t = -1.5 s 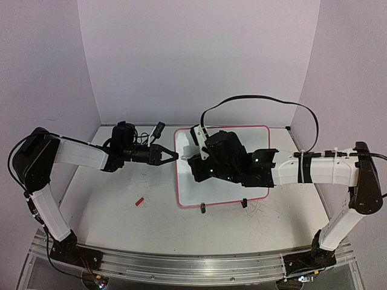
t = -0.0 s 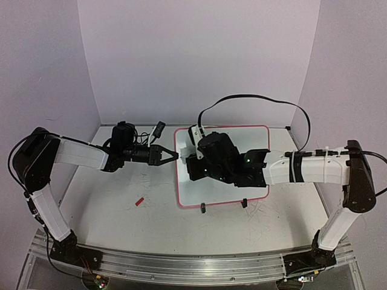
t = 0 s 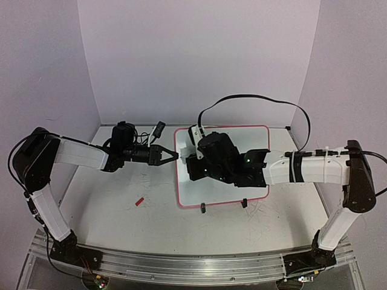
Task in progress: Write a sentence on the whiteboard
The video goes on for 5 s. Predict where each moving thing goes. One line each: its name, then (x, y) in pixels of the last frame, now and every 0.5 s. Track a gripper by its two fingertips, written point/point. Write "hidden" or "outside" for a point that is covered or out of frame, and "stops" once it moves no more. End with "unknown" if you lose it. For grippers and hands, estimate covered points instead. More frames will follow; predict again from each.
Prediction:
red-ink marker: (188, 160) (188, 164) (188, 167) (187, 170) (187, 162) (187, 161) (188, 161) (188, 162) (188, 162) (188, 163) (188, 166)
right gripper: (187, 158)/(186, 162) (187, 162)/(186, 166) (186, 166)/(185, 169) (186, 168)/(185, 171) (186, 160)/(186, 164) (186, 159)/(186, 163) (187, 159)/(186, 163) (187, 160)/(186, 163) (187, 160)/(186, 164) (187, 161)/(186, 165) (187, 164)/(186, 168)

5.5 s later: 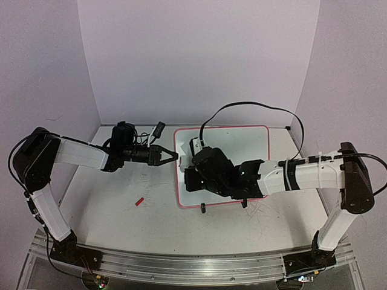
red-ink marker: (186, 171) (186, 174) (188, 175) (195, 174) (195, 169) (196, 170) (195, 171) (195, 174) (196, 174) (196, 171) (196, 168)
right gripper: (186, 169)/(184, 173) (186, 172)/(185, 176) (188, 173)/(187, 177) (195, 172)/(193, 176) (195, 167)/(194, 171) (196, 168)/(194, 172) (195, 169)/(194, 173) (195, 172)/(194, 176) (196, 172)/(195, 176) (196, 169)/(195, 173) (196, 166)/(195, 170)

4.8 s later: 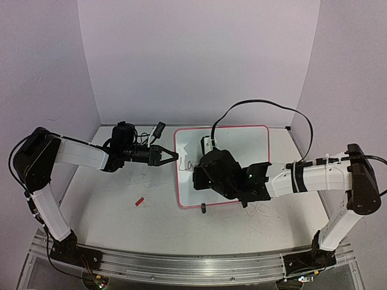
red-ink marker: (195, 169) (198, 168) (200, 168) (200, 168) (200, 172) (201, 175) (201, 172) (202, 168) (204, 169) stops
right gripper: (195, 167)/(194, 170) (198, 166)/(197, 170) (200, 166)/(199, 170) (200, 167)/(199, 170) (200, 170)/(199, 174) (201, 173)/(199, 176) (201, 170)/(200, 174) (202, 166)/(201, 170) (204, 167)/(203, 171) stops

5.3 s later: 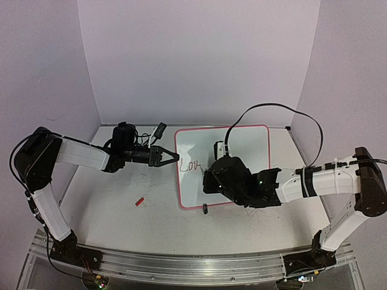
red-ink marker: (206, 172) (206, 170) (205, 169) (204, 169) (203, 171) (204, 173) (206, 172) (211, 166) (215, 161) (220, 159) (225, 156)
right gripper: (206, 170)/(204, 174) (206, 169)/(205, 173) (205, 168)/(204, 171) (204, 168)/(202, 171) (203, 170)/(202, 173) (204, 172)/(203, 175) (206, 170)/(205, 174) (211, 164)/(209, 168) (216, 159)/(214, 163) (220, 158)/(218, 161) (225, 156)/(223, 159)

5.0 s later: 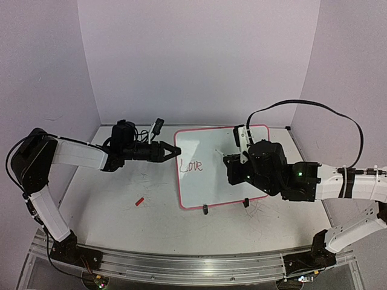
red-ink marker: (225, 156) (220, 164) (218, 166) (219, 165) (216, 167) (215, 165) (215, 165) (214, 167) (214, 168) (213, 171) (213, 173)
right gripper: (225, 156)/(223, 159) (220, 163)/(218, 167) (218, 165)/(217, 169) (219, 163)/(217, 167) (216, 166)/(215, 170) (215, 164)/(213, 168) (215, 163)/(213, 167) (214, 166)/(212, 169) (214, 167)/(212, 170) (213, 169)/(212, 173) (213, 172)/(212, 175)

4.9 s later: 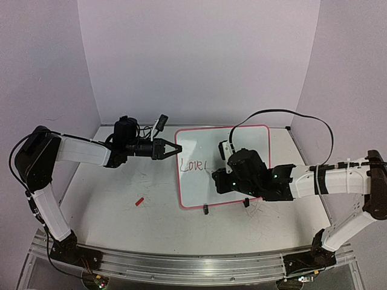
red-ink marker: (213, 173) (213, 173) (213, 171) (215, 166) (216, 166) (217, 170) (217, 169) (217, 167) (218, 171) (219, 175) (223, 166)
right gripper: (213, 172)/(212, 175) (213, 172)/(212, 175) (213, 169)/(212, 173) (215, 165)/(213, 169) (216, 165)/(214, 168) (217, 168)/(215, 172) (217, 167)/(216, 171) (218, 166)/(216, 170) (219, 170)/(217, 173) (220, 173)/(218, 177) (224, 165)/(222, 169)

